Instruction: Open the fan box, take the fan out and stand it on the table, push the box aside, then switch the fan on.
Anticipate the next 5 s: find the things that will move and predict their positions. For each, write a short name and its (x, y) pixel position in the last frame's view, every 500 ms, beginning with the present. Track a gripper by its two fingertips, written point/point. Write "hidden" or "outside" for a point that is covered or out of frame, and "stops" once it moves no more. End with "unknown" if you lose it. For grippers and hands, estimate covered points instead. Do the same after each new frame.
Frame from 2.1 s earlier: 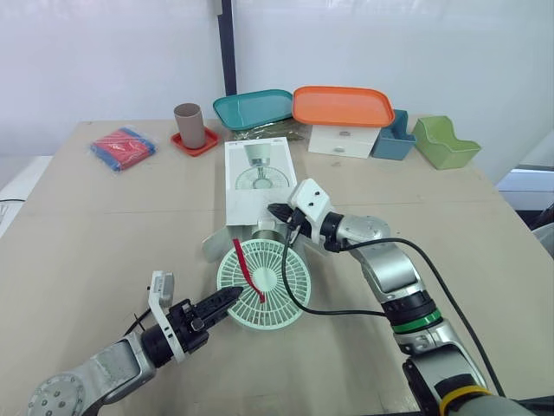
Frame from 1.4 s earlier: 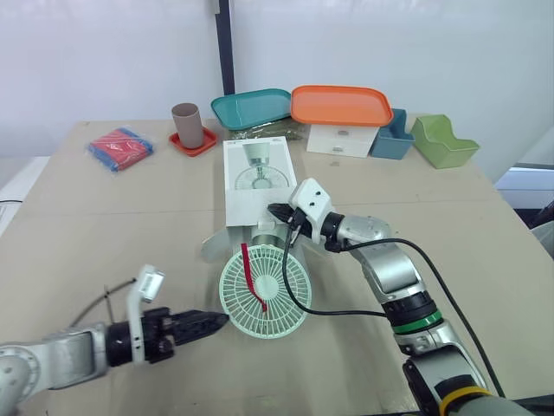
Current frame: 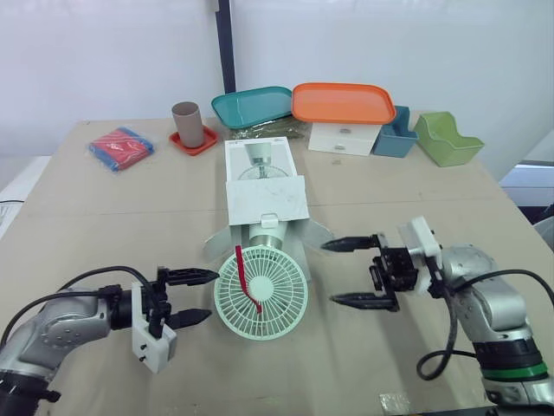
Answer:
mint green desk fan: (262, 281) (265, 280) (267, 279) (264, 272) (250, 261) (194, 230) (138, 199) (111, 184) (113, 184) (114, 183) (97, 181)
white cardboard fan box: (264, 199) (264, 199) (264, 199) (264, 199) (262, 199) (254, 197) (246, 195) stops
left gripper: (220, 275)/(212, 312) (239, 278)/(229, 301) (253, 279)/(243, 293) (243, 269)/(244, 294) (223, 257)/(235, 287) (160, 235)/(188, 252) (98, 213)/(140, 216) (65, 198)/(114, 194) (65, 194)/(113, 192) (66, 190)/(112, 190) (49, 189)/(94, 187)
right gripper: (320, 246)/(330, 298) (317, 246)/(325, 298) (315, 246)/(322, 297) (316, 243)/(319, 292) (315, 240)/(316, 288) (310, 242)/(311, 289) (305, 244)/(306, 290) (297, 231)/(295, 277) (300, 218)/(295, 260) stops

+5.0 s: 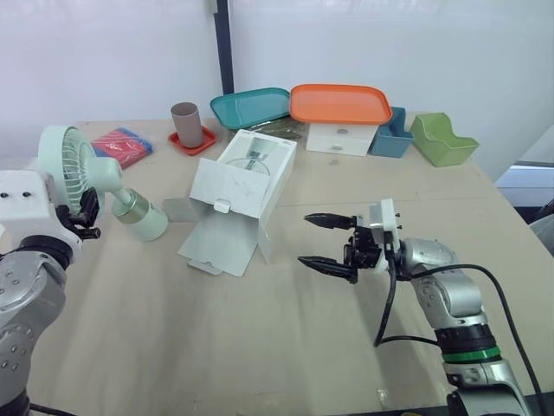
white cardboard fan box: (243, 194) (245, 194) (245, 194) (245, 194) (244, 194) (242, 194) (236, 194) (237, 191) (263, 196) (290, 201) (316, 206)
left gripper: (49, 189)/(94, 187) (62, 184)/(109, 184) (50, 181)/(103, 180) (38, 178)/(97, 176) (95, 171)/(147, 193) (196, 249)/(216, 287) (198, 250)/(217, 288) (204, 249)/(224, 286) (209, 249)/(228, 287) (213, 249)/(232, 287) (217, 250)/(235, 288)
right gripper: (304, 218)/(298, 258) (304, 220)/(298, 262) (303, 221)/(296, 263) (301, 222)/(294, 264) (289, 218)/(278, 256) (262, 203)/(236, 231) (248, 207)/(231, 224) (259, 216)/(255, 218) (295, 220)/(291, 222) (331, 223)/(327, 226) (367, 227)/(364, 230)

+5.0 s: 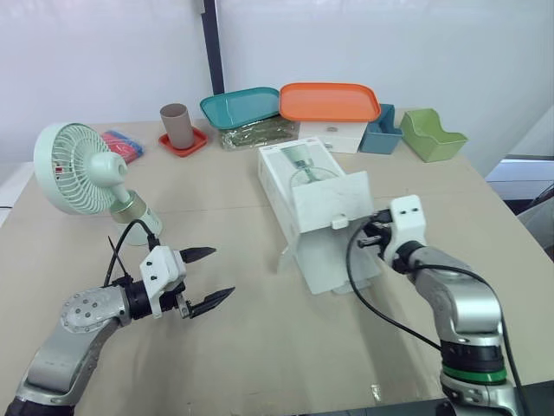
mint green desk fan: (93, 179) (95, 179) (97, 179) (94, 182) (94, 180) (99, 179) (107, 175) stops
white cardboard fan box: (316, 206) (366, 206) (385, 207) (382, 206) (384, 206) (390, 208) (395, 210) stops
left gripper: (217, 250)/(235, 288) (225, 254)/(240, 295) (228, 255)/(244, 296) (229, 254)/(245, 294) (215, 241)/(235, 273) (199, 244)/(227, 270) (183, 236)/(216, 257) (96, 223)/(142, 224) (49, 213)/(101, 207) (54, 197)/(102, 192) (62, 186)/(110, 185)
right gripper: (367, 227)/(364, 230) (412, 234)/(409, 237) (426, 239)/(422, 242) (467, 234)/(432, 251) (340, 203)/(326, 242) (286, 227)/(278, 266) (281, 221)/(272, 262) (276, 221)/(269, 264) (271, 219)/(265, 261) (270, 220)/(263, 263) (272, 224)/(265, 266)

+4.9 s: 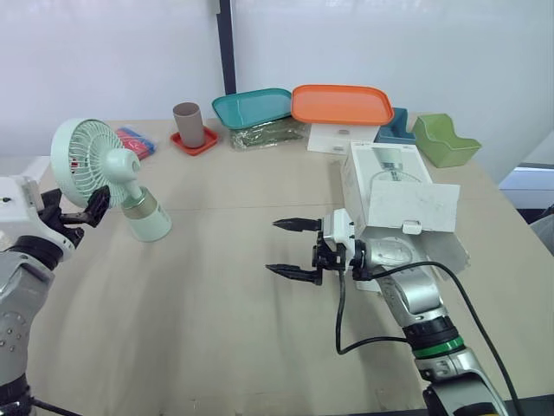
mint green desk fan: (107, 175) (107, 175) (108, 175) (111, 175) (157, 174) (228, 179) (237, 181) stops
left gripper: (61, 188)/(107, 185) (69, 179)/(121, 182) (72, 178)/(120, 181) (73, 179)/(116, 181) (121, 175)/(160, 181) (196, 179)/(228, 190) (206, 182)/(238, 192) (207, 182)/(239, 192) (207, 182)/(239, 192) (205, 181)/(237, 196) (203, 179)/(235, 201)
right gripper: (272, 224)/(265, 266) (273, 224)/(264, 266) (274, 221)/(264, 263) (274, 217)/(264, 259) (271, 206)/(257, 244) (267, 192)/(243, 221) (265, 198)/(243, 218) (261, 194)/(244, 209) (259, 197)/(248, 206) stops

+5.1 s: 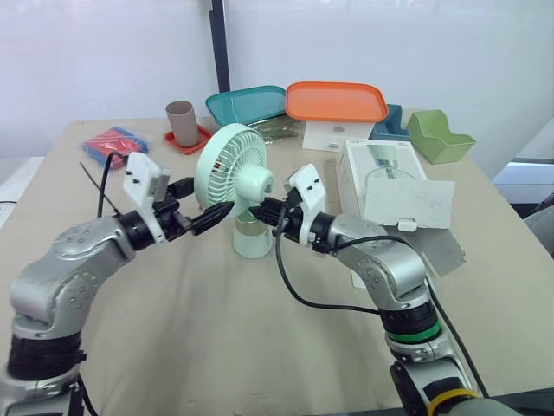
mint green desk fan: (236, 183) (240, 205) (246, 240) (251, 275) (246, 270) (244, 267) (246, 267) (250, 266) (251, 266) (250, 239) (249, 213)
left gripper: (203, 179)/(235, 202) (183, 204)/(207, 228) (184, 235)/(203, 262) (204, 267)/(216, 292) (232, 288)/(234, 296) (246, 298)/(246, 302) (248, 296)/(248, 300) (250, 295)/(250, 299) (251, 294)/(251, 298) (229, 290)/(230, 295) (212, 283)/(213, 287)
right gripper: (258, 199)/(248, 208) (263, 215)/(254, 227) (267, 242)/(262, 258) (269, 269)/(268, 289) (265, 266)/(263, 285) (262, 264)/(260, 282) (264, 264)/(262, 282) (266, 264)/(264, 282) (267, 264)/(265, 282) (267, 242)/(264, 259) (267, 221)/(262, 236)

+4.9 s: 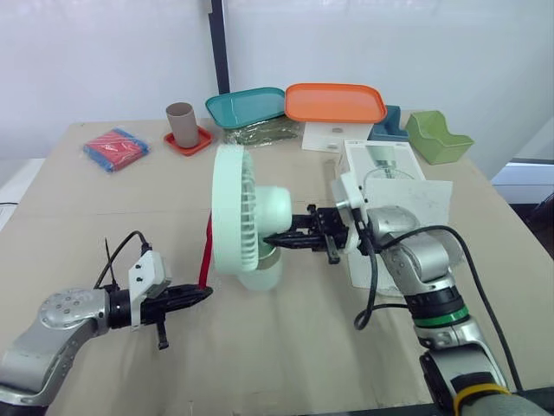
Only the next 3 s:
mint green desk fan: (249, 217) (248, 200) (251, 208) (255, 211) (263, 214) stops
left gripper: (212, 288)/(213, 292) (214, 264)/(215, 268) (212, 252)/(214, 257) (217, 260)/(218, 264) (217, 258)/(219, 262) (203, 246)/(213, 255) (173, 244)/(204, 263)
right gripper: (267, 224)/(263, 240) (267, 209)/(260, 221) (269, 213)/(263, 225) (270, 209)/(266, 232) (279, 202)/(279, 245) (314, 218)/(315, 260) (345, 251)/(334, 291)

